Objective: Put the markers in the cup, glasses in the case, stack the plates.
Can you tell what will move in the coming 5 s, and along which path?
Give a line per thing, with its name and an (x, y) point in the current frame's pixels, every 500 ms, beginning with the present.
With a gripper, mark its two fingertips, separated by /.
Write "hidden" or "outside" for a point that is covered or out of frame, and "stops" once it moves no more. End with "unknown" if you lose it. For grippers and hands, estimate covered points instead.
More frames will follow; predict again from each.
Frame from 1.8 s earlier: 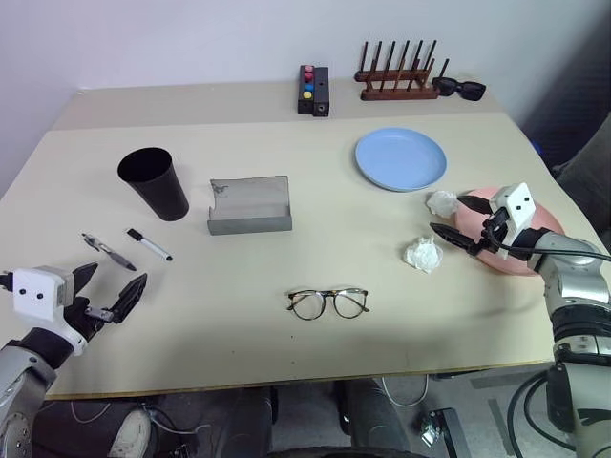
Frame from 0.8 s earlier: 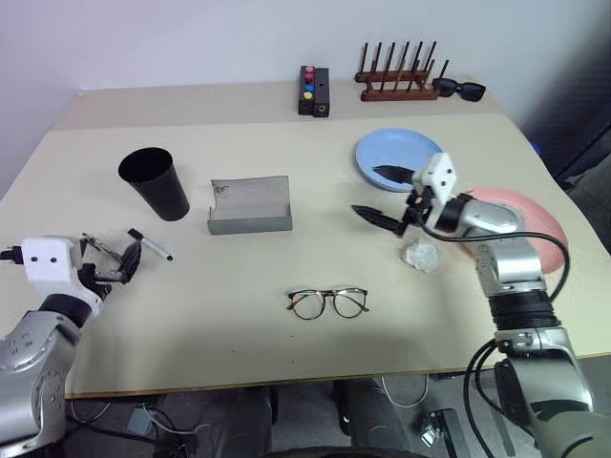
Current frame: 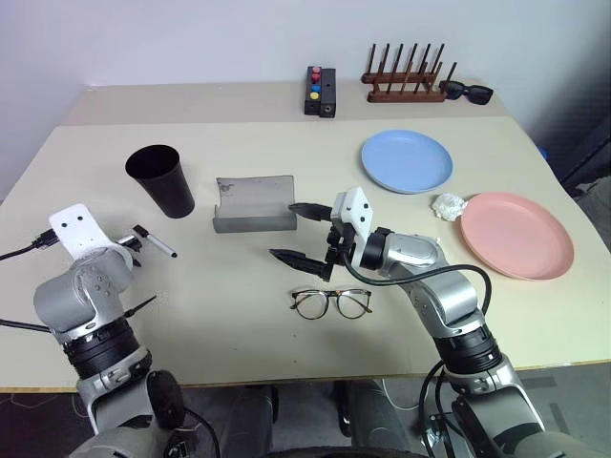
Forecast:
clear ballpoint pen: (110, 252) hidden hidden (104, 71) (127, 87) (134, 104) (165, 168) hidden (174, 176) stops
left gripper: (95, 250)/(128, 242) (99, 260)/(107, 256) (98, 170)/(105, 167) (112, 100)/(120, 98) (134, 115)/(142, 113) (141, 131)/(149, 129) (124, 140)/(165, 132) (115, 136)/(160, 127) (97, 194)/(139, 179) (126, 239)/(160, 224) (132, 236)/(147, 230)
right gripper: (287, 207)/(269, 251) (288, 212)/(270, 255) (281, 202)/(262, 245) (273, 186)/(250, 229) (268, 171)/(241, 213) (268, 169)/(239, 209) (267, 169)/(240, 210) (267, 169)/(240, 210) (269, 176)/(245, 219) (266, 180)/(245, 224) (269, 182)/(247, 225)

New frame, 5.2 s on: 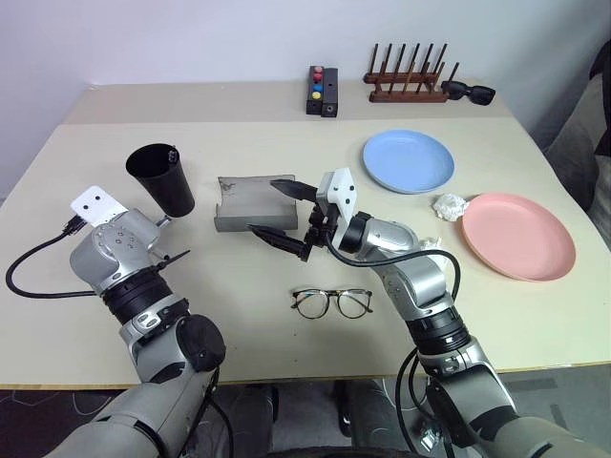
white marker with black cap: (148, 245) (30, 97) (113, 94) (122, 137) (134, 156) (147, 176) (152, 184) stops
gray glasses case: (254, 204) (254, 204) (254, 204) (254, 204) (254, 204) (254, 204) (256, 212) (261, 233) (265, 253) (272, 263) (273, 262)
left gripper: (135, 236)/(141, 233) (8, 71)/(14, 68) (100, 67)/(108, 65) (108, 113)/(116, 111) (151, 130)/(167, 140) (203, 147)/(229, 173) (228, 195)/(251, 223) (236, 239)/(250, 255) (243, 283)/(249, 287) (266, 287)/(269, 304) (290, 275)/(291, 308)
right gripper: (270, 182)/(248, 225) (266, 181)/(244, 225) (270, 170)/(244, 209) (270, 167)/(244, 207) (281, 171)/(256, 211) (294, 176)/(272, 216) (306, 192)/(288, 234) (311, 204)/(296, 247) (317, 217)/(304, 260) (332, 227)/(318, 271) (349, 242)/(336, 287)

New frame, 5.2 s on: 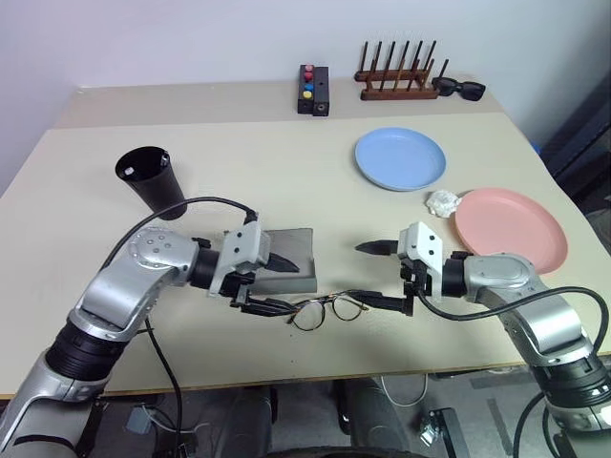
gray glasses case: (274, 261) (274, 261) (274, 261) (274, 261) (274, 261) (274, 261) (274, 261) (274, 261) (274, 263) (275, 272) (276, 276)
tortoiseshell eyeglasses: (327, 308) (328, 308) (331, 310) (333, 312) (305, 276) (270, 246) (275, 266) (277, 270) (277, 270) hidden hidden
left gripper: (300, 270)/(300, 309) (329, 288)/(326, 326) (337, 296)/(336, 324) (337, 307)/(338, 312) (307, 273)/(308, 279) (273, 245)/(273, 250) (278, 260)/(277, 273) (272, 229)/(270, 246) (263, 202)/(264, 208) (264, 246)/(266, 253) (270, 233)/(272, 240)
right gripper: (355, 248)/(344, 293) (361, 258)/(351, 304) (366, 265)/(356, 312) (370, 262)/(360, 309) (379, 256)/(367, 303) (365, 259)/(355, 306) (353, 258)/(343, 305) (351, 254)/(340, 301) (344, 243)/(333, 291) (341, 234)/(327, 281) (361, 193)/(340, 234)

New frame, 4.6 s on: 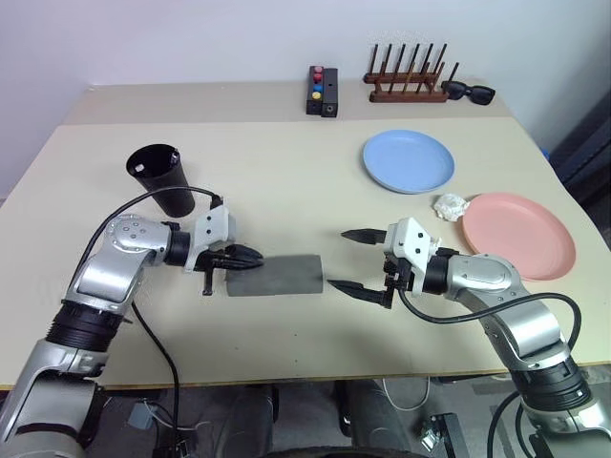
blue plate: (406, 160) (406, 160) (407, 147) (408, 133) (442, 150) (484, 193) (525, 235) (525, 235) (525, 235) (525, 235) (530, 234)
crumpled white tissue: (425, 255) (425, 255) (425, 255) (425, 255) (426, 255) (429, 256) (432, 258) (466, 241) (510, 221) hidden hidden
left gripper: (263, 257)/(264, 263) (272, 227)/(274, 235) (277, 229)/(280, 237) (282, 232)/(285, 239) (296, 234)/(300, 241) (313, 240)/(316, 246) (330, 245)/(333, 252) (331, 244)/(334, 250) (335, 244)/(338, 251) (335, 243)/(339, 250) (325, 241)/(329, 247)
right gripper: (341, 234)/(327, 281) (367, 182)/(344, 222) (380, 177)/(365, 202) (394, 171)/(387, 183) (422, 183)/(415, 193) (442, 203)/(427, 223) (462, 223)/(439, 254) (470, 227)/(455, 247) (505, 217)/(496, 224) (491, 199)/(470, 218) (462, 196)/(446, 210)

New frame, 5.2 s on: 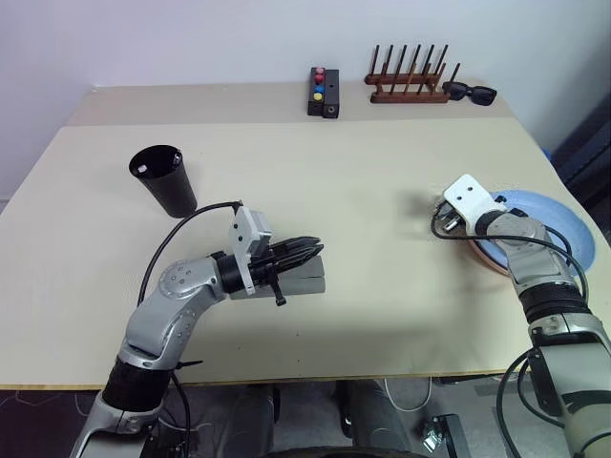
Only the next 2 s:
crumpled white tissue: (453, 207) (498, 204) (524, 214) (528, 211) (529, 210)
left gripper: (320, 239)/(324, 246) (328, 241)/(332, 248) (298, 242)/(302, 248) (203, 242)/(209, 247) (160, 245)/(168, 248)
right gripper: (454, 203)/(447, 210) (498, 198)/(490, 204) (500, 204)/(486, 217) (437, 195)/(418, 220) (413, 194)/(392, 221)

